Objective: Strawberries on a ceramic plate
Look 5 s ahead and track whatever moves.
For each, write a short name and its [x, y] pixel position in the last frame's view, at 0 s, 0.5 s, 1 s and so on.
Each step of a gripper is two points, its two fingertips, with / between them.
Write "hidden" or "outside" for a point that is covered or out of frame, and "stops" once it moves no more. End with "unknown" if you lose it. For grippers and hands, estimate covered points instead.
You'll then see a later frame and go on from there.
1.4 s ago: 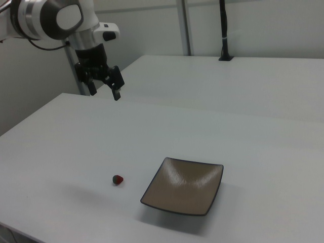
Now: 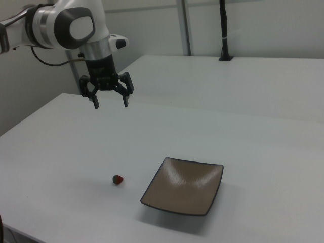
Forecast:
red strawberry: [117, 180] [117, 180] [117, 180] [117, 180] [117, 180] [117, 180] [117, 180] [116, 177] [115, 170] [116, 160] [125, 142]
gripper: [126, 106]/[99, 108] [126, 109]/[99, 111] [123, 126]/[96, 128] [120, 142]/[92, 143] [126, 154]/[99, 156] [128, 165]/[102, 168] [125, 175]/[103, 178] [120, 178]/[111, 180] [120, 175]/[111, 176] [119, 157]/[110, 158] [129, 134]/[120, 135]

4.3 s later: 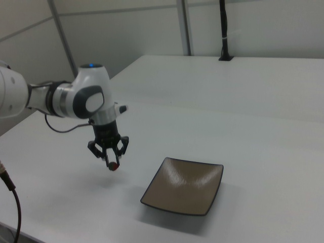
red strawberry: [113, 166] [122, 148] [133, 135] [155, 147] [173, 158] [177, 170] [181, 181] [184, 188] [185, 188] stops
gripper: [118, 165]/[110, 166] [126, 139]/[117, 140] [138, 132]/[128, 133] [163, 143]/[153, 143] [181, 156]/[171, 157] [185, 171]/[175, 171] [188, 183]/[178, 183] [194, 179]/[171, 179] [188, 149]/[160, 150] [150, 113]/[122, 111] [118, 103]/[94, 101]

